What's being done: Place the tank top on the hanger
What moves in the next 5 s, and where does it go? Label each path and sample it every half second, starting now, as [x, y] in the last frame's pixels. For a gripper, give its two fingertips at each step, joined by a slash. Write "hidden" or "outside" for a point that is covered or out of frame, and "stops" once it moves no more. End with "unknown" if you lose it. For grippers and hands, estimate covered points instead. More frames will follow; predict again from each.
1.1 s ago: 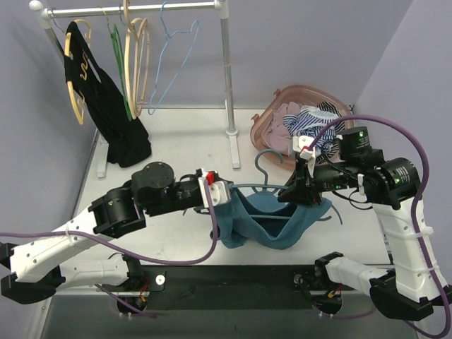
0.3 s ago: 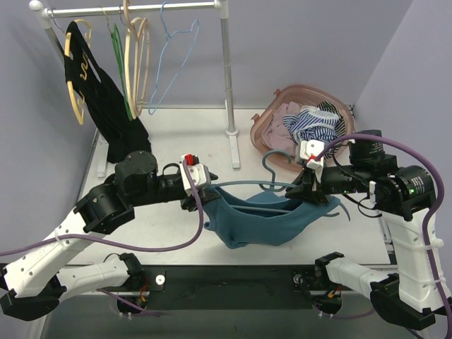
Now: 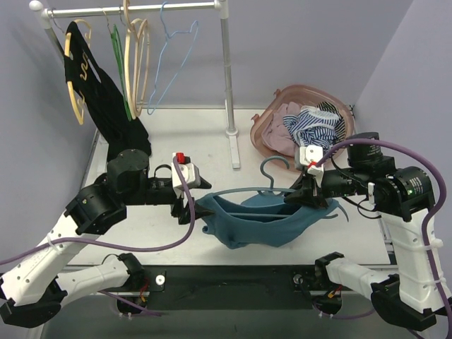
teal tank top: [261, 220] [260, 222] [245, 218] [218, 202] [182, 184] [168, 172] [164, 165] [152, 148] [137, 119] [131, 105] [131, 104]
teal plastic hanger: [271, 198] [268, 200] [239, 191] [190, 171] [137, 160] [126, 148] [124, 135] [116, 105] [104, 69] [99, 52] [100, 51]
robot's left gripper: [211, 187]/[214, 213] [218, 213]/[218, 216] [195, 211]/[196, 215] [167, 200]/[171, 201] [137, 190]/[141, 188] [127, 171]/[131, 169] [124, 164]/[129, 163] [114, 133]/[119, 132] [104, 102]/[109, 101] [100, 86]/[105, 85] [102, 82]/[107, 82]
robot's right gripper: [283, 200]/[283, 198] [281, 203]/[281, 201] [278, 192]/[284, 168] [283, 182]/[296, 164] [285, 183]/[299, 165] [286, 184]/[300, 168] [287, 185]/[299, 169] [289, 187]/[302, 171] [290, 191]/[304, 174] stops

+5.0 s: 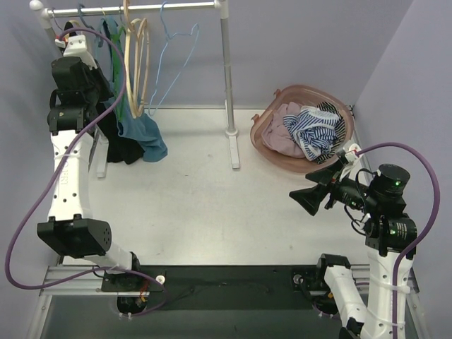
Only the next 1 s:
robot's left gripper: [102, 83]/[107, 82] [88, 97]/[111, 87] [80, 109]/[107, 97]
robot's right gripper: [290, 192]/[304, 176] [293, 189]/[308, 174] [328, 162]/[357, 164]

